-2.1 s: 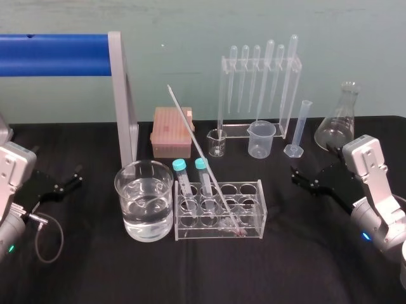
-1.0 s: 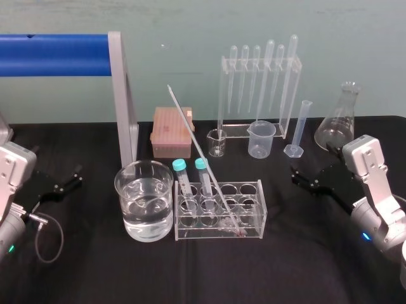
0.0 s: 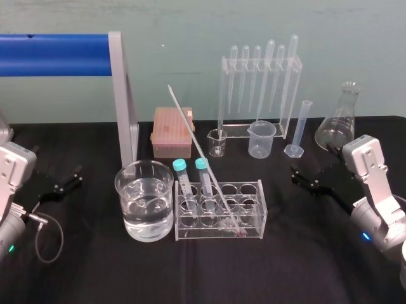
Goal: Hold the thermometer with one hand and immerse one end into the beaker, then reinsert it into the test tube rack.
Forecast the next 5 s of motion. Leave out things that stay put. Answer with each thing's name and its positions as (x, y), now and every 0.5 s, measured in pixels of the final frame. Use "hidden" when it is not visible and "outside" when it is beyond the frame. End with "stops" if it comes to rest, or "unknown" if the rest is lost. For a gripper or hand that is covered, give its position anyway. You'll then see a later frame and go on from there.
glass thermometer: (205, 161) (205, 161) (205, 161) (205, 161) (205, 161) (205, 161) (205, 161) (205, 161) (204, 159) (203, 136) (215, 74)
robot's right gripper: (312, 157) (309, 156) (269, 145) (215, 133) (183, 131) (182, 130) (181, 130) (182, 130) (183, 130) (185, 107) (217, 29)

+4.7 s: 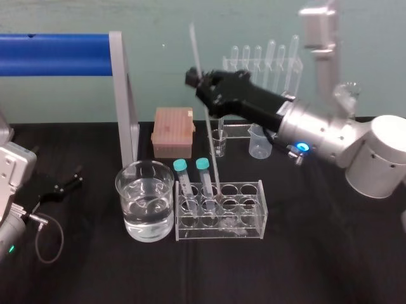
glass thermometer: (206, 113) (221, 48) (164, 47) (131, 82) (132, 122) (134, 138) (135, 149) (136, 150) (137, 151) stops
robot's right gripper: (195, 77) outside outside (111, 50) (119, 92) (120, 115) (119, 117) (121, 119) (122, 120) (121, 123) (121, 124)

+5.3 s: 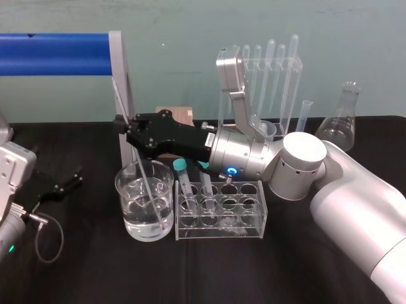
glass thermometer: (137, 154) (136, 154) (136, 155) (137, 156) (137, 156) (142, 135) (156, 80) (171, 43) (192, 83) (214, 122) (218, 152)
robot's right gripper: (121, 124) (121, 125) (121, 125) (121, 127) (121, 127) (121, 128) (119, 91) outside (226, 66) (219, 98) (208, 122)

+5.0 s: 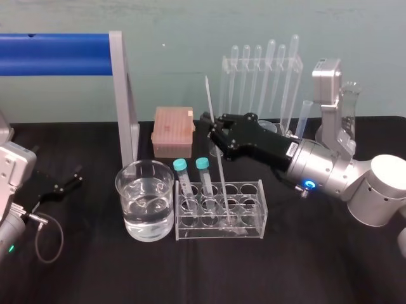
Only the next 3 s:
glass thermometer: (218, 152) (220, 158) (204, 160) stops
robot's right gripper: (208, 122) (207, 127) (205, 128) (204, 127) (273, 101) (313, 150) (313, 150)

